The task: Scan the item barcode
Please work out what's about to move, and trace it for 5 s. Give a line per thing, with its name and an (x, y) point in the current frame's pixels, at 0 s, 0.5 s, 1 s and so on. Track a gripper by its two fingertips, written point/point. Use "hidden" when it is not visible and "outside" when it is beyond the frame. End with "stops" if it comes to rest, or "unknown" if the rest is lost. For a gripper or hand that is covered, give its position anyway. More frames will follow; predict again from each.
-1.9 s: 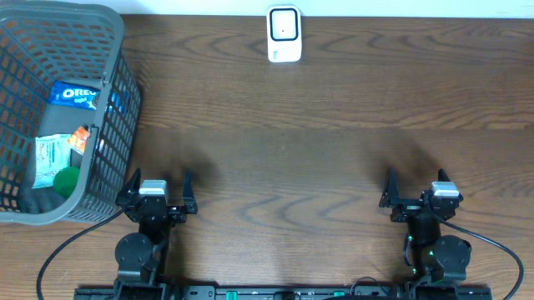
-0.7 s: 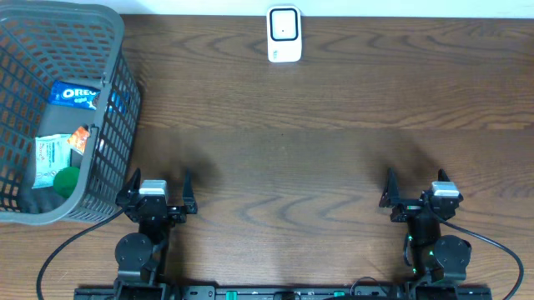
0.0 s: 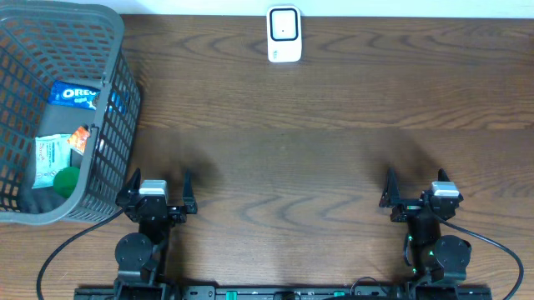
robot's left gripper: (140, 169)/(186, 171) (151, 168)/(196, 173) (141, 148)/(191, 154) (107, 139)/(167, 141) outside/(47, 72) outside/(34, 122) (37, 188)/(77, 157) (49, 200)/(86, 170) (48, 199)/(85, 169) (53, 200)/(88, 170) (65, 207)/(98, 179)

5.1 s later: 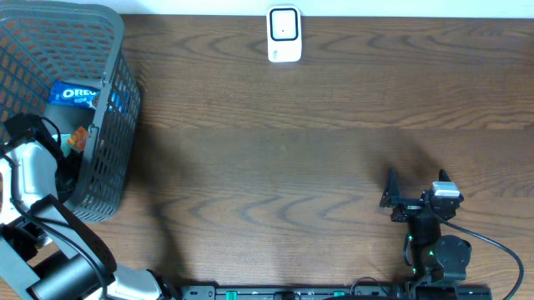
green-lidded jar: hidden hidden hidden (157, 66) (242, 104) hidden (279, 125) stops
robot's left gripper: (66, 207)/(98, 178) (70, 206)/(93, 188) outside/(13, 71) (212, 74)/(244, 72) (261, 122)/(281, 106) (278, 142)/(288, 108) (272, 141)/(289, 109) (170, 86)/(206, 47) (25, 137)/(57, 92) (60, 137)/(90, 105) (68, 147)/(98, 121)

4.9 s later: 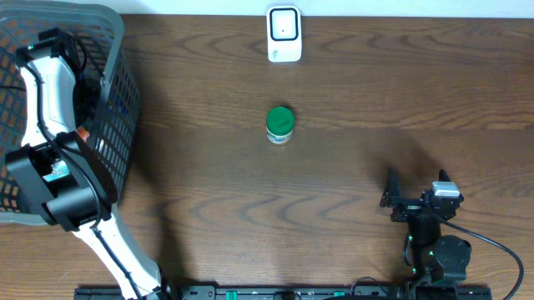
small orange packet: (79, 140) (79, 140) hidden hidden hidden hidden hidden (326, 140) stops
robot's left gripper: (69, 144)/(99, 118) (75, 156)/(105, 132) (83, 160)/(98, 148) (24, 70)/(44, 49) (292, 72)/(315, 69) (324, 133)/(343, 133) (316, 117)/(355, 124) (50, 74)/(110, 48) outside/(44, 133) (18, 163)/(66, 148) (42, 169)/(85, 160)

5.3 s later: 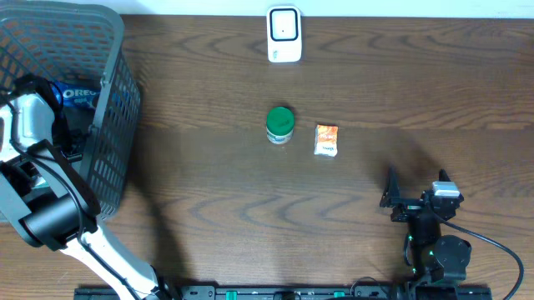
light teal wipes pack: (53, 161) (53, 161) hidden hidden hidden (360, 112) (366, 142) (366, 148) stops
robot's left gripper: (46, 172)/(90, 164) (44, 168)/(72, 162) (51, 164)/(54, 164) (33, 88)/(37, 87) (261, 31)/(265, 33) (356, 113)/(359, 115) (362, 141)/(375, 152) (353, 87)/(387, 112) (114, 26)/(164, 13) (45, 82)/(72, 45) (72, 105)/(87, 71)

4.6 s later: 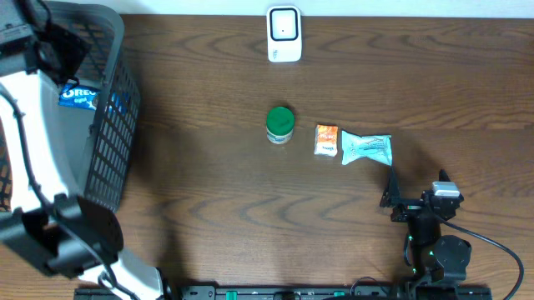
blue Oreo pack: (86, 97) (86, 97) (86, 97) (80, 105) (70, 103) (72, 82) (192, 123) (231, 139) (241, 147) (255, 150) (269, 151)
robot's left gripper: (51, 89)/(76, 53) (75, 107)/(90, 73) (83, 111)/(96, 79) (89, 105)/(90, 102) (57, 114)/(58, 112) (62, 57)/(64, 55) (204, 114)/(207, 114) (236, 152)/(238, 151) (243, 162)/(246, 161) (277, 161)/(279, 159) (288, 162)/(289, 160)

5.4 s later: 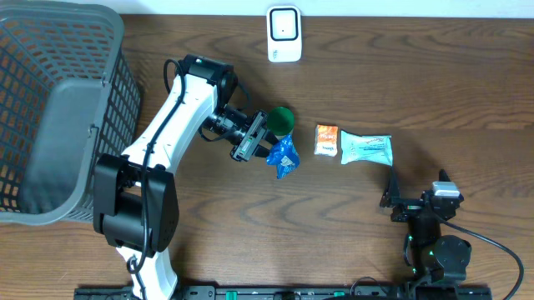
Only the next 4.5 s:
blue Oreo pack: (281, 152) (279, 145) (278, 138) (264, 124) (255, 83) (261, 40) (263, 24) (268, 21) (273, 27) (316, 59)
robot's left gripper: (289, 161)/(290, 159) (289, 161)/(290, 159) (289, 162)/(290, 160) (264, 122)/(266, 120) (222, 70)/(223, 68) (244, 18)/(245, 16) (258, 16)/(259, 14) (263, 6)/(264, 4) (267, 20)/(268, 18) (308, 39)/(309, 37)

